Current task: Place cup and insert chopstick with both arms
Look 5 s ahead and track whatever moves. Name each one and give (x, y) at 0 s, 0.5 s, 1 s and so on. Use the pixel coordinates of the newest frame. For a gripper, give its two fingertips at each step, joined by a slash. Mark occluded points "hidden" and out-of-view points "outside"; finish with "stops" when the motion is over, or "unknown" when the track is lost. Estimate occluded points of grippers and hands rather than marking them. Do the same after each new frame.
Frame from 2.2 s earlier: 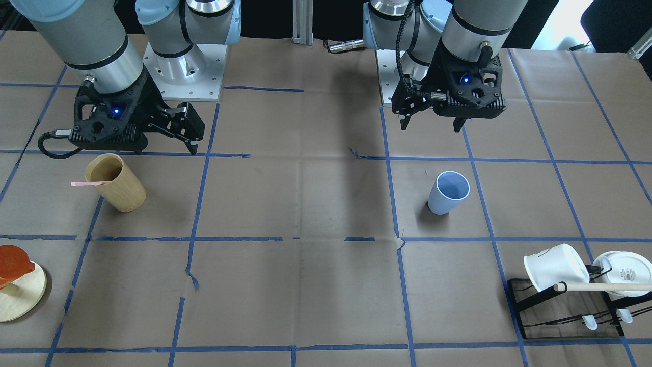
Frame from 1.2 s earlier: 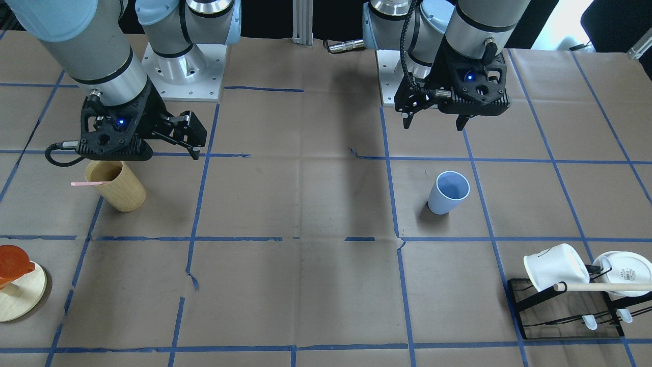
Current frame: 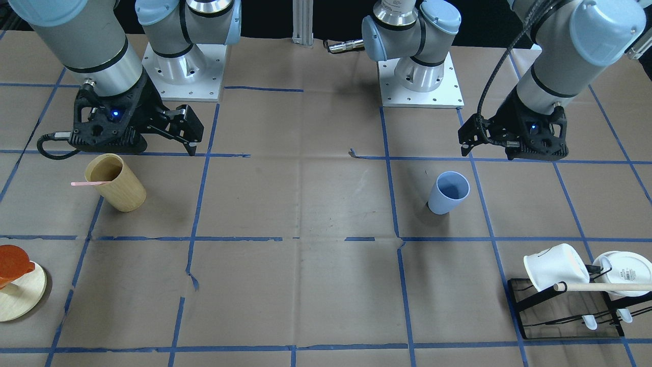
light blue cup: (447, 193) (447, 193) (447, 193) (447, 193) (446, 193) (444, 192) (436, 186) (428, 180) (410, 179) (350, 199) (301, 216)
robot's left gripper: (506, 156)/(464, 153) (496, 172)/(458, 168) (487, 183)/(451, 180) (479, 189)/(445, 185) (470, 191)/(448, 189) (461, 191)/(459, 191) (467, 185)/(465, 185) (468, 169)/(467, 169) (427, 174)/(425, 174) (365, 191)/(363, 191) (319, 210)/(317, 210)
robot's right gripper: (192, 152)/(142, 150) (190, 150)/(141, 149) (139, 152)/(91, 150) (108, 154)/(60, 154) (106, 169)/(60, 169) (104, 181)/(59, 180) (106, 182)/(62, 182) (100, 183)/(73, 182) (93, 184)/(81, 184) (94, 186)/(82, 186) (86, 185)/(81, 184)

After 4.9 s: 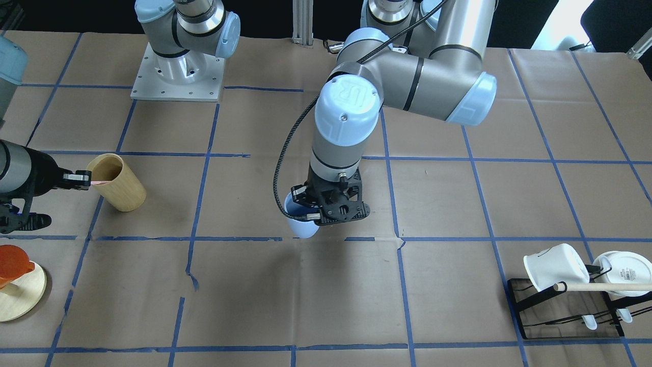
light blue cup: (302, 215) (297, 222) (295, 228) stops
pink chopstick: (99, 183) (91, 179) (78, 176) (61, 176) (94, 192) (146, 196) (198, 200) (239, 204) (259, 205) (278, 207) (277, 216)
robot's left gripper: (325, 208)/(323, 208) (312, 217)/(310, 217) (312, 224)/(310, 224) (324, 223)/(299, 226) (334, 215)/(293, 218) (361, 175)/(317, 177) (398, 137)/(352, 137) (431, 135)/(383, 134) (463, 131)/(415, 131) (463, 121)/(415, 121) (464, 120)/(416, 120)
robot's right gripper: (87, 185)/(81, 184) (78, 183)/(73, 183) (46, 172)/(41, 171) (22, 164)/(16, 164) (53, 180)/(47, 180) (123, 187)/(117, 187) (194, 188)/(189, 188) (224, 182)/(219, 182) (258, 182)/(253, 182) (268, 188)/(263, 188) (270, 195)/(265, 195)

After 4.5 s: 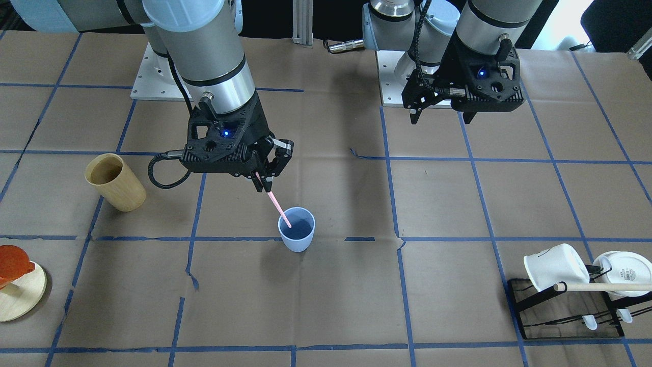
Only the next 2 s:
pink chopstick: (278, 207) (277, 216) (275, 224) stops
robot's right gripper: (268, 188)/(263, 188) (270, 195)/(265, 195) (279, 198)/(257, 197) (275, 199)/(231, 201) (225, 174)/(171, 176)

